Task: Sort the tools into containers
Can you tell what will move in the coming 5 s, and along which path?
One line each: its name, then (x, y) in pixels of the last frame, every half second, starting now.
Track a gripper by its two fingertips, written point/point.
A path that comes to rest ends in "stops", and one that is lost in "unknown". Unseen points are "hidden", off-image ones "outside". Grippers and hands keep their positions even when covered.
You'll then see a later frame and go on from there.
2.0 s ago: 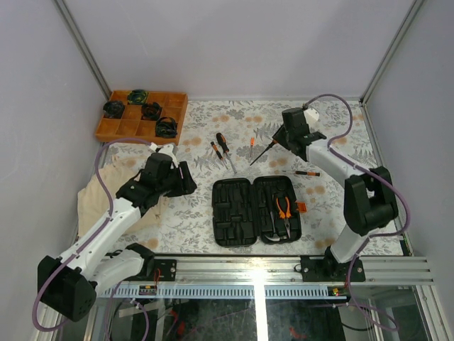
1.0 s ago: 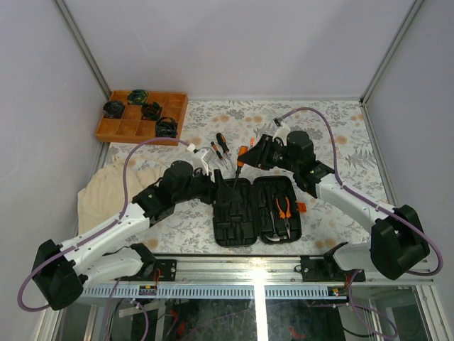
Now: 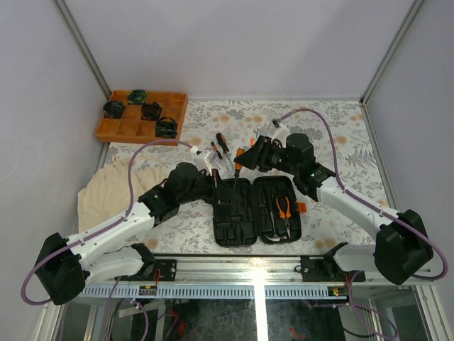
orange-handled screwdriver: (237, 170) (237, 171) (240, 176) (243, 191) (245, 201) stops
robot's left gripper: (236, 194)/(236, 194) (236, 194)/(236, 194) (230, 193)/(240, 195) (212, 191)/(224, 190) (208, 196)/(221, 195) (206, 205)/(216, 204) (208, 207)/(217, 206) (209, 210)/(217, 209) (210, 210)/(217, 209) (213, 213)/(217, 212) (217, 223)/(218, 223)
robot's right gripper: (235, 159)/(241, 160) (237, 161)/(241, 162) (239, 163)/(242, 163) (240, 184)/(244, 183) (243, 193)/(247, 192) (241, 189)/(246, 189) (242, 192)/(247, 191) (242, 190)/(248, 189) (240, 188)/(250, 187) (243, 185)/(253, 183) (245, 191)/(254, 189)

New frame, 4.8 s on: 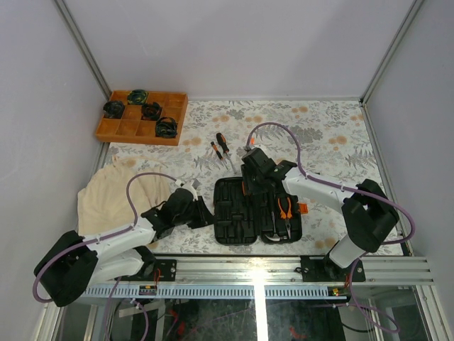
robot's left gripper: (216, 220)/(217, 220) (220, 228)/(221, 228) (221, 228)/(221, 228) (221, 228)/(221, 228) (221, 228)/(221, 228) (221, 228)/(221, 228) (221, 228)/(221, 228) (215, 229)/(216, 229) (214, 229)/(216, 229) (213, 216)/(222, 214) (197, 193)/(207, 191)
robot's right gripper: (246, 190)/(255, 188) (247, 193)/(252, 192) (248, 202)/(252, 201) (249, 203)/(250, 202) (249, 204)/(250, 204) (249, 206)/(250, 206) (249, 208)/(251, 207) (242, 205)/(244, 204) (238, 197)/(251, 193) (273, 178)/(291, 176) (282, 179)/(299, 179)

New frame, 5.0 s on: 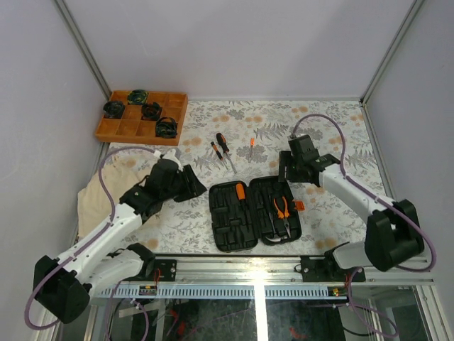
slim orange and silver tool: (251, 148) (251, 148) (251, 150) (250, 151) (251, 149) (252, 145) (256, 149) (269, 172) (273, 190) (267, 200) (263, 205)
robot's left gripper: (195, 191)/(205, 188) (178, 182)/(189, 179) (175, 182)/(187, 179) (176, 182)/(188, 180) (176, 183)/(188, 180) (176, 183)/(188, 180) (177, 183)/(189, 181) (178, 184)/(190, 181) (182, 185)/(193, 182) (199, 198)/(211, 196) (200, 200)/(212, 198)
robot's right gripper: (281, 178)/(297, 178) (263, 156)/(277, 157) (249, 141)/(260, 143) (245, 141)/(254, 142) (249, 144)/(255, 144) (250, 146)/(251, 146) (254, 126)/(255, 126) (273, 160)/(273, 160) (275, 184)/(276, 184) (266, 192)/(267, 192) (262, 196)/(263, 196)

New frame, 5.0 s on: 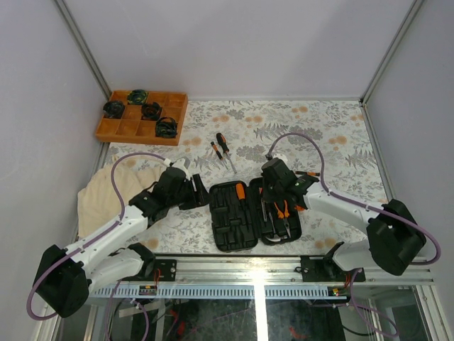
robot's right gripper: (262, 196)/(262, 196) (258, 200)/(258, 200) (258, 202)/(259, 202) (258, 205)/(264, 204) (261, 203)/(263, 203) (260, 207)/(260, 207) (258, 208)/(258, 208) (256, 204)/(256, 204) (260, 203)/(260, 203) (260, 206)/(261, 206) (259, 207)/(261, 207)

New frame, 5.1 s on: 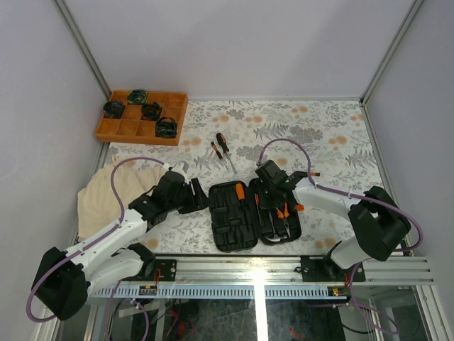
robot's left gripper: (200, 205)/(211, 202) (200, 205)/(211, 202) (200, 205)/(212, 203) (200, 205)/(212, 203) (205, 204)/(216, 202) (233, 204)/(245, 204) (249, 208)/(261, 208) (250, 208)/(259, 207) (248, 207)/(257, 206) (248, 207)/(257, 206) (240, 199)/(248, 199)
robot's right gripper: (259, 207)/(260, 207) (261, 204)/(263, 204) (261, 205)/(265, 205) (262, 207)/(266, 207) (262, 204)/(267, 204) stops

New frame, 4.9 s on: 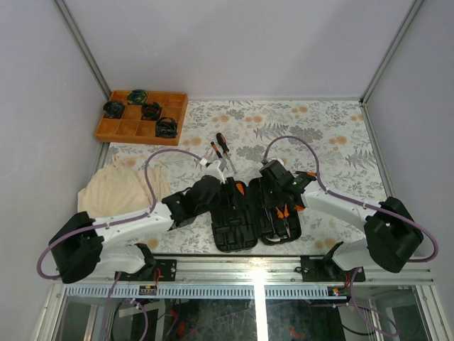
robot's left gripper: (238, 199)/(247, 199) (225, 201)/(234, 201) (224, 201)/(233, 200) (223, 203)/(232, 202) stops
robot's right gripper: (262, 204)/(268, 203) (264, 203)/(267, 202) (266, 202)/(266, 202) (262, 201)/(262, 201) (261, 206)/(261, 206) (259, 208)/(261, 207) (258, 206)/(262, 205) (259, 205)/(259, 205) stops

